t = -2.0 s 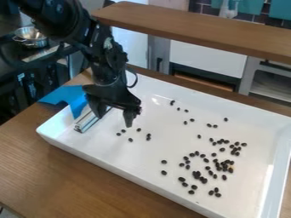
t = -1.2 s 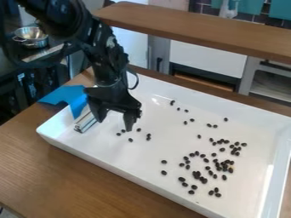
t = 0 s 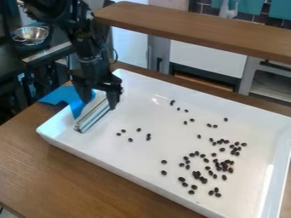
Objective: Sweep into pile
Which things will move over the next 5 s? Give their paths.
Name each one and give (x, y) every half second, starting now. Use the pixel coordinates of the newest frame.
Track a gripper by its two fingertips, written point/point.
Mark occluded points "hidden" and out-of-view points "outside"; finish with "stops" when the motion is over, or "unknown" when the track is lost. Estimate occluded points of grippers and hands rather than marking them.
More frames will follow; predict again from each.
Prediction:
silver metal bar: (97, 112) (98, 113) (104, 119) (110, 124) (127, 131) (146, 139) (166, 146) (186, 151) (206, 155) (172, 141) (152, 153)
dark coffee beans: (204, 156) (204, 156) (204, 156) (204, 156) (205, 157) (207, 157) (211, 160) (220, 164) (228, 167) stops
black robot gripper: (86, 103)/(112, 110) (83, 108)/(109, 114) (91, 116)/(111, 121) (99, 124)/(114, 128) (117, 132)/(132, 136) (137, 140)/(153, 145) (157, 146)/(174, 152) (177, 151)/(194, 156) (196, 155)/(214, 160) (162, 141)/(177, 146) (140, 154)/(155, 160)

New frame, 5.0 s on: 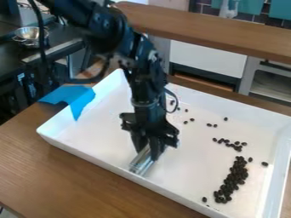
silver metal bar: (152, 153) (161, 159) (176, 167) (190, 175) (189, 166) (170, 133) (143, 94) (137, 104) (140, 108) (145, 110) (150, 112)
black robot gripper: (140, 154)/(155, 160) (150, 160)/(165, 167) (165, 167)/(181, 174) (179, 174)/(196, 181) (178, 165)/(196, 171) (159, 133)/(177, 136) (131, 96)/(147, 98) (127, 105)/(141, 108) (130, 110)/(145, 113) (136, 112)/(150, 115) (141, 114)/(155, 116)

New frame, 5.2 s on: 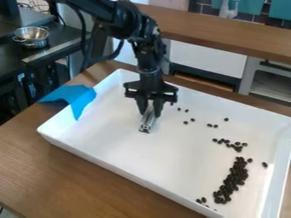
silver metal bar: (151, 113) (166, 118) (180, 122) (196, 131) (213, 143) (230, 157) (221, 145) (197, 118) (192, 122) (203, 128) (214, 134)
dark coffee beans: (228, 168) (229, 168) (230, 168) (231, 169) (232, 169) (234, 170) (236, 171) stops
black robot gripper: (143, 114)/(157, 117) (157, 120)/(172, 122) (171, 125)/(186, 128) (187, 134)/(203, 137) (203, 145)/(221, 149) (221, 157)/(239, 161) (212, 145)/(231, 149) (188, 121)/(205, 123) (183, 125)/(199, 128) (193, 131)/(210, 134) (204, 137)/(221, 140)

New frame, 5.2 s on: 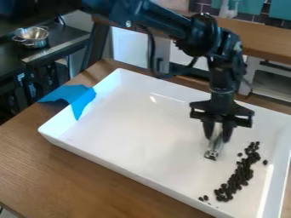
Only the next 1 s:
silver metal bar: (218, 137) (223, 143) (228, 149)
black robot gripper: (208, 139)/(226, 142) (213, 145)/(231, 148) (219, 151)/(237, 155)

